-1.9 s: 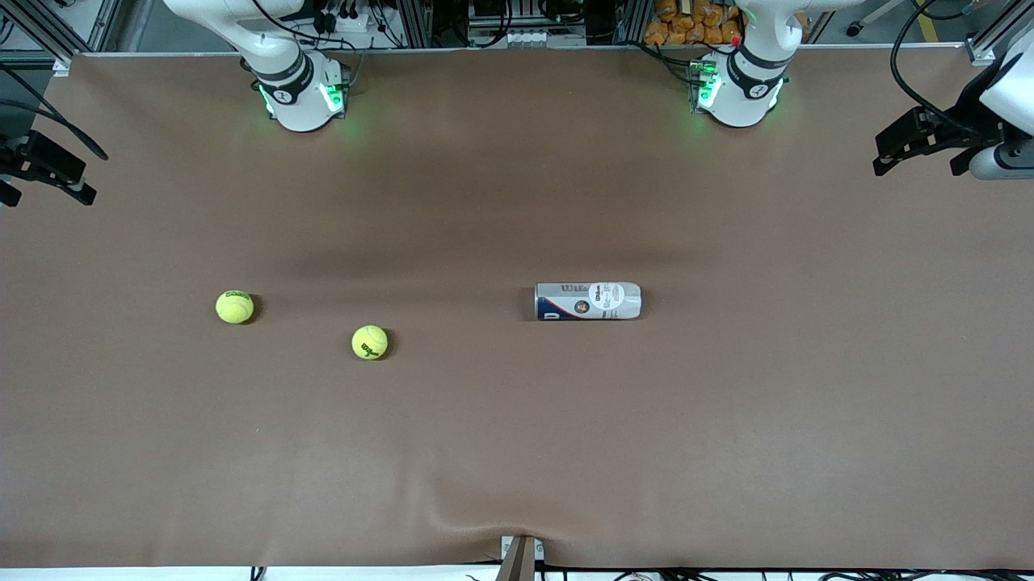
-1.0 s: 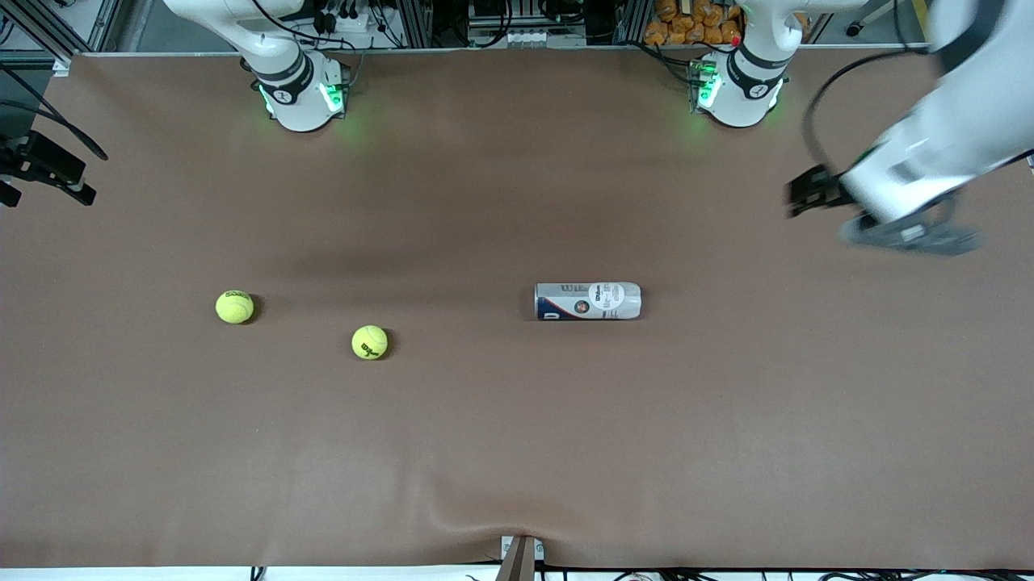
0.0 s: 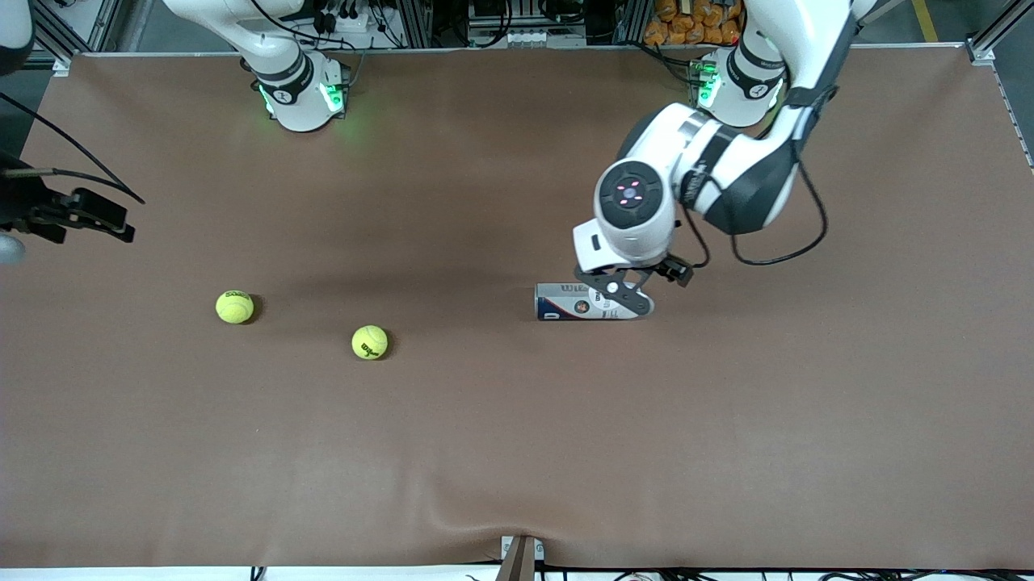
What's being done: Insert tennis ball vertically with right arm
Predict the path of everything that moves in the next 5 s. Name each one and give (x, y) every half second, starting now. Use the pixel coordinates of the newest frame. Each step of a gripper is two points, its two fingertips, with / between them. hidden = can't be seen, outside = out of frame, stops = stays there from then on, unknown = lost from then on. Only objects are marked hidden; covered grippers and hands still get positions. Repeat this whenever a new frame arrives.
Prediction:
yellow tennis ball: (370, 342) (370, 342) (370, 342) (370, 342) (370, 342) (370, 342) (370, 342) (371, 342) (373, 342) (361, 343) (309, 331)
robot's left gripper: (625, 251)/(670, 276) (615, 263)/(650, 295) (607, 268)/(634, 304) (608, 266)/(626, 303) (615, 271)/(627, 310) (617, 275)/(624, 314) (617, 278)/(624, 318) (621, 279)/(627, 318) stops
robot's right gripper: (67, 237)/(131, 236) (135, 251)/(189, 252) (202, 272)/(255, 277) (253, 295)/(303, 298) (304, 316)/(350, 322) (326, 327)/(368, 334) (344, 332)/(384, 341) (348, 333)/(387, 342) (351, 335)/(387, 344) (355, 341)/(383, 347) (295, 326)/(327, 332)

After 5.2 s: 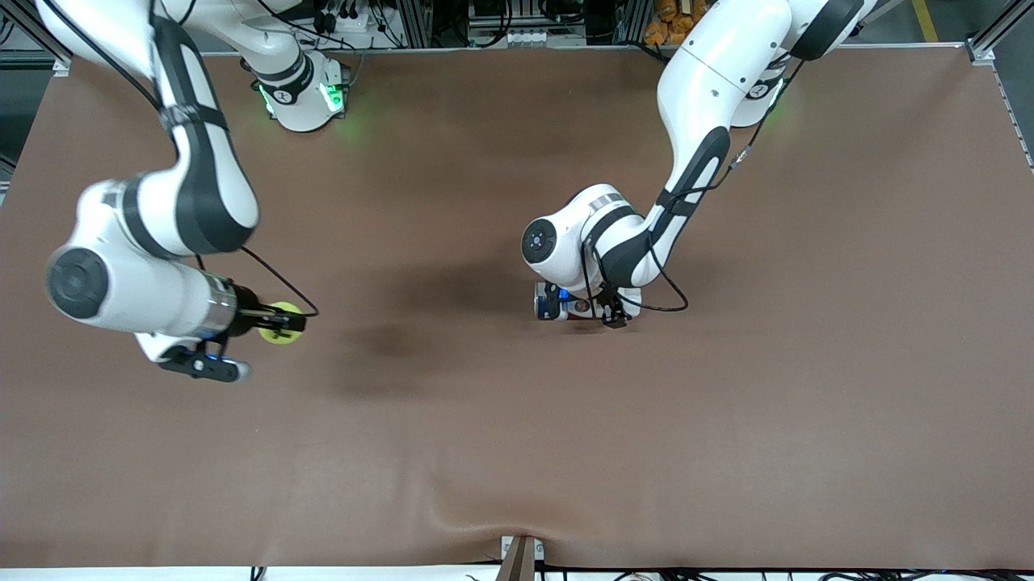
yellow tennis ball: (281, 323) (169, 290) (134, 280) (104, 272) (89, 268) (93, 269) (135, 274) (229, 276) (304, 286) (366, 299) (429, 313)
white and blue tennis ball can: (588, 302) (587, 302) (563, 309) (537, 317) (505, 325) (478, 333) (477, 336) (482, 337) stops
robot's left gripper: (622, 286)/(627, 317) (621, 286)/(626, 318) (616, 290)/(621, 322) (579, 306)/(585, 337) (537, 320)/(546, 351) (500, 338)/(514, 368) (479, 343)/(498, 371) stops
robot's right gripper: (268, 317)/(301, 323) (161, 286)/(198, 289) (80, 265)/(119, 269) (80, 265)/(119, 268) (81, 265)/(120, 268) (82, 265)/(121, 268) (123, 268)/(161, 277) (215, 266)/(251, 281) (295, 275)/(329, 293) (388, 295)/(416, 317) (435, 304)/(459, 330)

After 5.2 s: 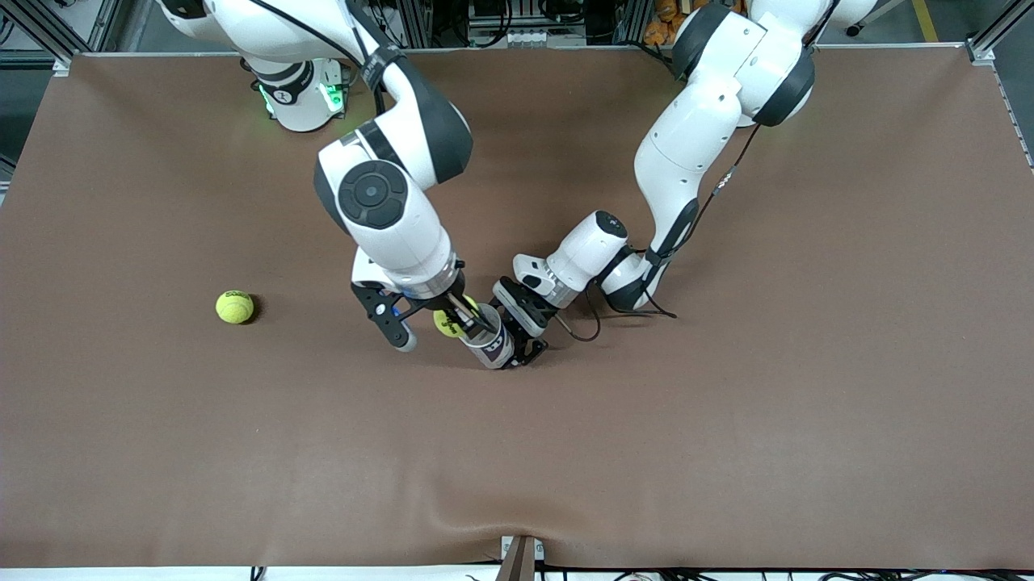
yellow tennis ball: (454, 318) (465, 319) (472, 325) (478, 331) (482, 331) (484, 334) stops
robot's right gripper: (448, 302)/(471, 329) (463, 299)/(484, 325) (464, 302)/(486, 330) (460, 298)/(489, 337) (418, 282)/(449, 323) (288, 263)/(332, 299) (165, 261)/(216, 288) (144, 277)/(196, 296) (162, 283)/(208, 297) (188, 294)/(229, 305) (208, 300)/(249, 307)

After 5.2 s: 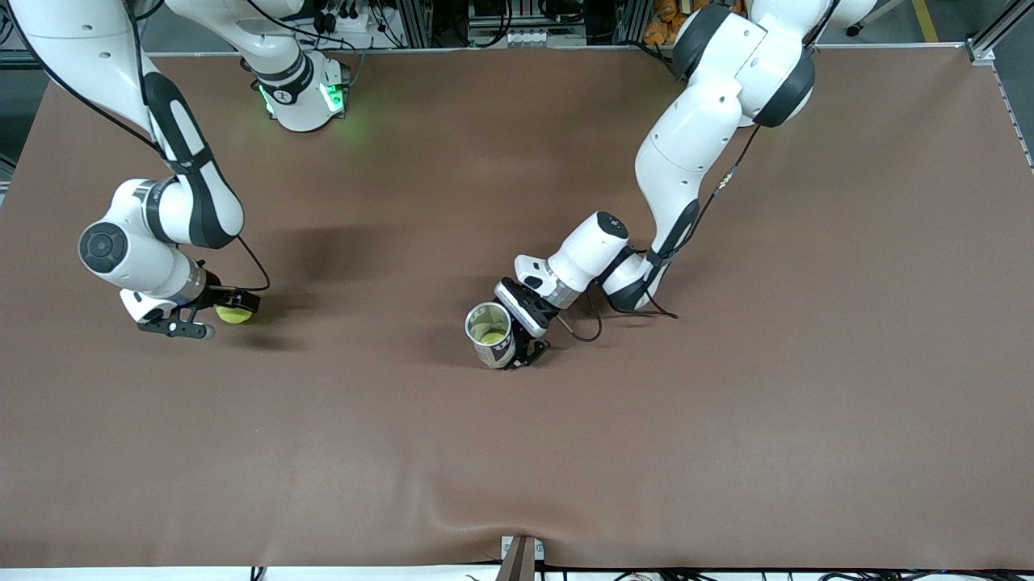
yellow tennis ball: (234, 307) (224, 303) (214, 299) (204, 296) (287, 284) (404, 292) (459, 308) (477, 319) (484, 326) stops
robot's right gripper: (211, 302)/(252, 308) (224, 306)/(256, 309) (215, 305)/(245, 307) (190, 295)/(225, 300) (276, 279)/(310, 295) (395, 280)/(424, 301) (452, 296)/(480, 318) (467, 305)/(495, 326) (472, 311)/(500, 334) (467, 306)/(503, 338) (444, 309)/(479, 344)

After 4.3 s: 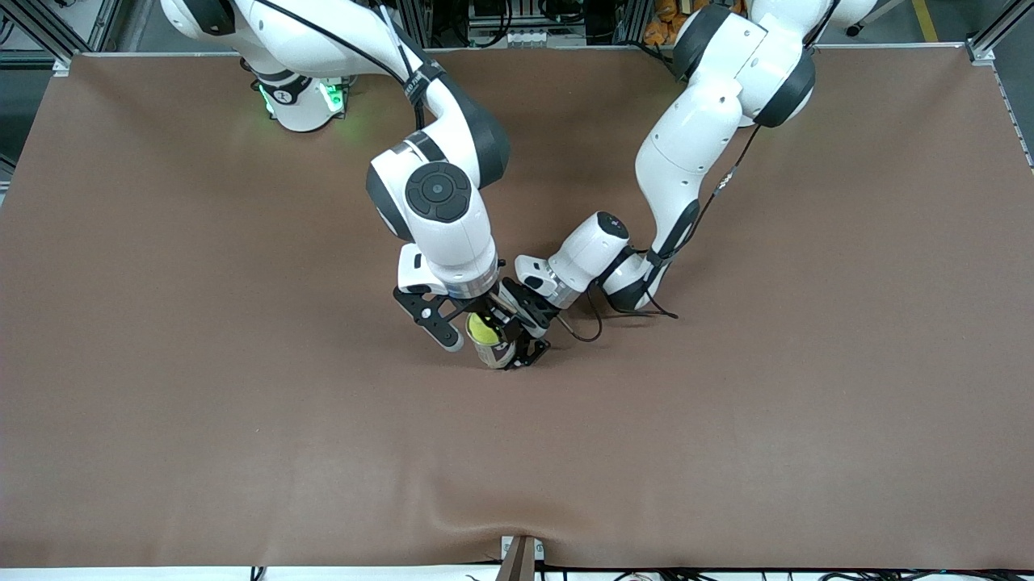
robot's left gripper: (480, 341)/(504, 369) (481, 341)/(505, 369) (486, 337)/(514, 368) (488, 326)/(516, 357) (498, 314)/(526, 346) (497, 296)/(528, 328) (498, 275)/(532, 306) (511, 264)/(551, 290) (565, 256)/(616, 274) (642, 248)/(701, 254) (710, 248)/(774, 245)
robot's right gripper: (468, 306)/(503, 337) (462, 308)/(498, 341) (387, 302)/(426, 337) (236, 264)/(289, 292) (87, 231)/(146, 250) outside/(42, 227) (9, 236)/(69, 246) (39, 257)/(101, 261) (64, 229)/(125, 229) (71, 213)/(137, 210) (69, 216)/(136, 214)

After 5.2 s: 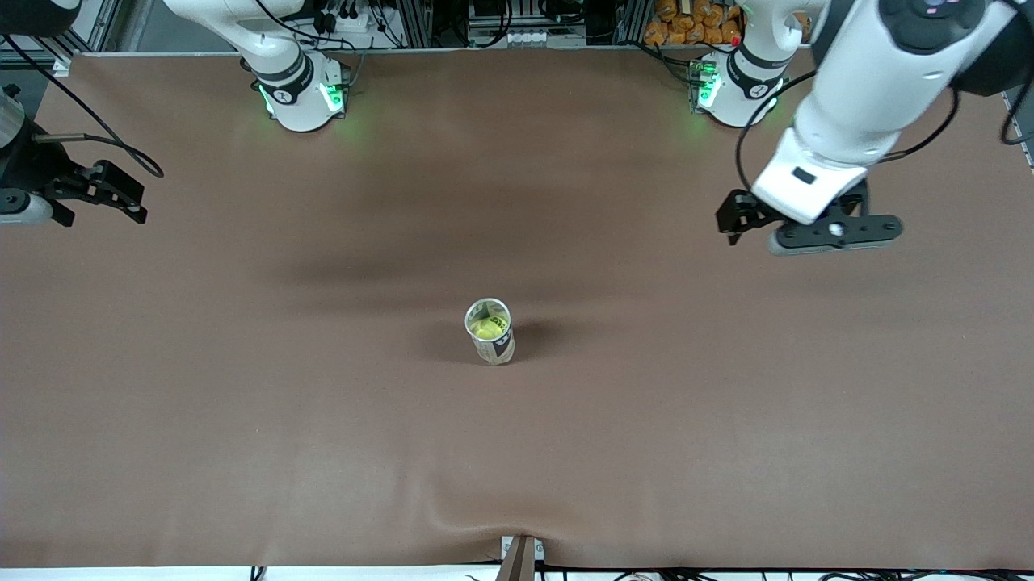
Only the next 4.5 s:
robot's left gripper: (731, 241)/(796, 235) (787, 240)/(854, 228) (834, 234)/(903, 224) (879, 215)/(948, 209) (862, 197)/(932, 193) (861, 176)/(932, 173) stops

